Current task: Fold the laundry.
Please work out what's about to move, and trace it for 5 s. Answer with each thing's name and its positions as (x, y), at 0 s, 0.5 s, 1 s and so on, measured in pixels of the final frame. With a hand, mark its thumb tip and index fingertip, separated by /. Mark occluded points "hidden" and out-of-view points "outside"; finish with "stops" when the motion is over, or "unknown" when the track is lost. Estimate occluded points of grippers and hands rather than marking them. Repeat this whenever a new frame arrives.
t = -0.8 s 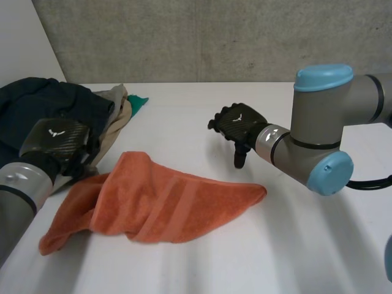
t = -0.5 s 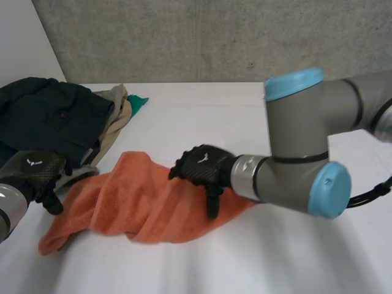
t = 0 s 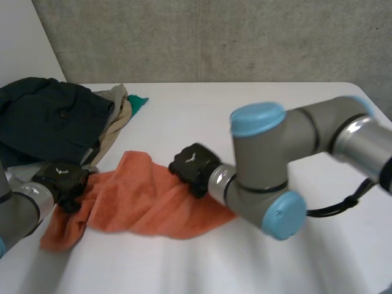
orange towel: (150, 200) (195, 186) (212, 182) (211, 183) (217, 157) (233, 136) (241, 139) (238, 125) (259, 95) (258, 98) (222, 142)
left black robot hand: (73, 209)/(83, 194) (91, 184)/(98, 173) (97, 183)/(102, 171) (96, 187)/(102, 174) (111, 169)/(120, 134) (132, 155)/(143, 112) (133, 184)/(142, 151) (114, 163)/(123, 128) (107, 87)/(111, 75) (115, 130)/(120, 118) (121, 174)/(125, 161)
right black robot hand: (197, 194)/(176, 176) (301, 165)/(283, 130) (294, 187)/(272, 147) (257, 193)/(240, 170) outside outside outside outside outside (357, 96)/(351, 78) (314, 186)/(300, 155)

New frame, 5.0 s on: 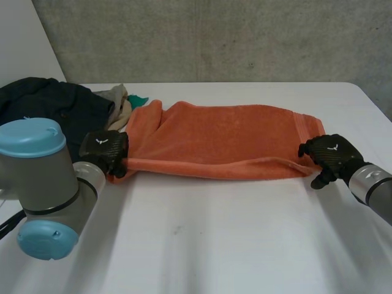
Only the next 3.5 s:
orange towel: (222, 142) (213, 150) (214, 152) (214, 152) (214, 152) (216, 151) (230, 200) (239, 23)
left black robot hand: (121, 174)/(125, 161) (116, 190)/(125, 153) (102, 203)/(114, 178) (107, 193)/(115, 181) (106, 195)/(116, 183) (106, 195)/(115, 183) (70, 244)/(84, 228) outside
right black robot hand: (314, 186)/(300, 155) (341, 165)/(336, 154) (334, 173)/(329, 162) (334, 173)/(329, 163) (335, 172)/(330, 162) (336, 171)/(331, 160) (385, 230)/(368, 217) outside

